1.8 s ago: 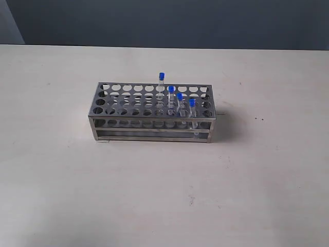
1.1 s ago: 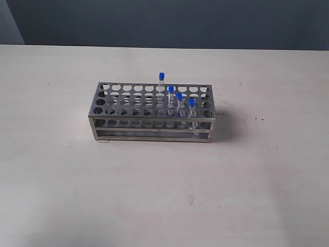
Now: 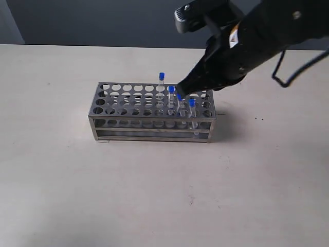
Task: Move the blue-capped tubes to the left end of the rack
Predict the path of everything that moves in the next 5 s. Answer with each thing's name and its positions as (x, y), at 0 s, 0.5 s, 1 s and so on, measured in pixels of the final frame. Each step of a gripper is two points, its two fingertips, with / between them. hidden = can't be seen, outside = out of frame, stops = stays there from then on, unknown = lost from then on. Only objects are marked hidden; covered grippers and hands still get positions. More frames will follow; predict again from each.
blue-capped test tube: (194, 117) (194, 117) (185, 103) (163, 67) (121, 63) (102, 73) (105, 83) (105, 90) (105, 92) stops
robot's right gripper: (200, 82)/(200, 82) (177, 98)/(195, 89) (187, 110)/(193, 107) (182, 67)/(189, 63) (104, 35)/(110, 32) (95, 62)/(100, 58) (97, 73)/(102, 69) (95, 79)/(100, 76) (85, 85)/(99, 77) (86, 86)/(101, 78) (112, 41)/(129, 32)

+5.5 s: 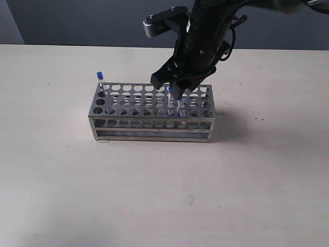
blue-capped test tube: (181, 110) (181, 110) (181, 110) (175, 90) (138, 75) (115, 80) (102, 88) (103, 97) (103, 101) stops
robot's right gripper: (171, 97)/(186, 89) (167, 101)/(181, 94) (174, 105)/(179, 102) (167, 84)/(173, 80) (133, 68)/(139, 63) (97, 73)/(103, 69) (95, 77)/(101, 73) (95, 90)/(100, 86) (87, 94)/(100, 86) (106, 59)/(120, 52) (155, 87)/(167, 78)

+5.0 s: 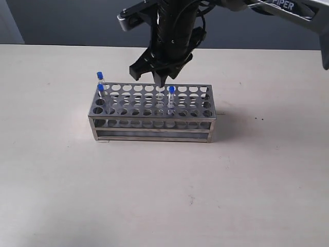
blue-capped test tube: (171, 103) (171, 103) (170, 95) (135, 82) (100, 75) (101, 84) (104, 84) (104, 89) (103, 95) (102, 100) (101, 105)
robot's right gripper: (155, 87)/(167, 78) (158, 96)/(171, 89) (164, 96)/(170, 92) (153, 63)/(159, 59) (93, 69)/(100, 66) (99, 78)/(105, 74) (99, 78)/(105, 74) (99, 79)/(105, 75) (96, 91)/(102, 88) (88, 91)/(94, 88) (88, 96)/(95, 93)

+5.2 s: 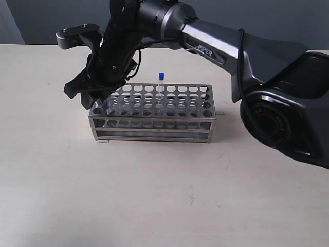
blue-capped test tube: (161, 91) (161, 91) (161, 91) (161, 91) (161, 91) (160, 83) (145, 76) (108, 88) (98, 102) (96, 97) (97, 101)
robot's right gripper: (80, 106)/(96, 98) (76, 94)/(89, 89) (95, 81)/(107, 75) (148, 66)/(167, 55) (149, 83)/(167, 75) (155, 83)/(161, 81) (149, 52)/(155, 49) (94, 65)/(101, 61) (87, 92)/(93, 88) (82, 84)/(89, 80) (90, 98)/(96, 93)

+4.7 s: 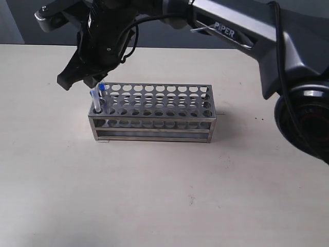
blue-capped test tube: (96, 95) (98, 105) (100, 113) stops
robot's right gripper: (86, 84)/(92, 79) (92, 107)/(98, 102) (90, 111)/(108, 98) (82, 32)/(90, 28) outside outside outside outside outside stops

